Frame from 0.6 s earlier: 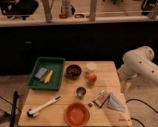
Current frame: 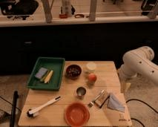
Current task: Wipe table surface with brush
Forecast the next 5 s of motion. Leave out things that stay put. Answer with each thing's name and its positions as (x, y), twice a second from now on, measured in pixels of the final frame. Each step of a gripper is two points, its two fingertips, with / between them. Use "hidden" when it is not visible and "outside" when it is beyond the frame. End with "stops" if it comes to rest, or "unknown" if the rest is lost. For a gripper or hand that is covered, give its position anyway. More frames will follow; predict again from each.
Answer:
robot's right gripper: (123, 93)/(118, 75) (123, 93)/(118, 75) (123, 93)/(118, 75) (120, 95)/(115, 77) (117, 97)/(111, 78) (114, 98)/(106, 79) (111, 99)/(102, 81) (108, 100)/(98, 82) (104, 99)/(93, 82) (99, 100)/(88, 83) (96, 100)/(85, 84)

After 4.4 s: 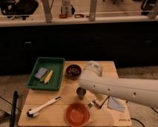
robot's right gripper: (100, 100)/(89, 83) (97, 100)/(86, 84) (95, 102)/(83, 86) (92, 103)/(80, 87) (89, 105)/(76, 89) (86, 107)/(73, 92) (82, 106)/(74, 96) (81, 108)/(73, 98) (79, 107)/(71, 97) (74, 106)/(62, 91) (69, 105)/(56, 92)

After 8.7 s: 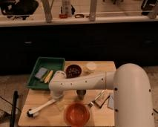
white dish brush: (42, 108) (42, 108) (42, 108) (42, 108) (44, 109) (44, 108) (44, 106) (47, 103) (44, 103) (42, 105) (50, 105)
robot's right gripper: (61, 111)/(51, 98) (59, 111)/(49, 98) (58, 111)/(48, 98) (53, 110)/(46, 102) (50, 107)/(49, 105) (48, 106)/(48, 105) (49, 105)/(48, 104) (53, 101)/(53, 100) (48, 101)/(47, 100) (45, 105)/(45, 104) (56, 105)/(55, 104)

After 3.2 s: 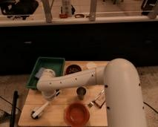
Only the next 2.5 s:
white dish brush: (45, 106) (48, 101) (41, 104) (43, 106) (53, 103) (55, 99)
robot's right gripper: (49, 104)/(49, 103) (53, 100)/(52, 99) (45, 103)/(44, 102) (49, 105)/(48, 105) (58, 103)/(58, 102) (59, 97)/(59, 96)

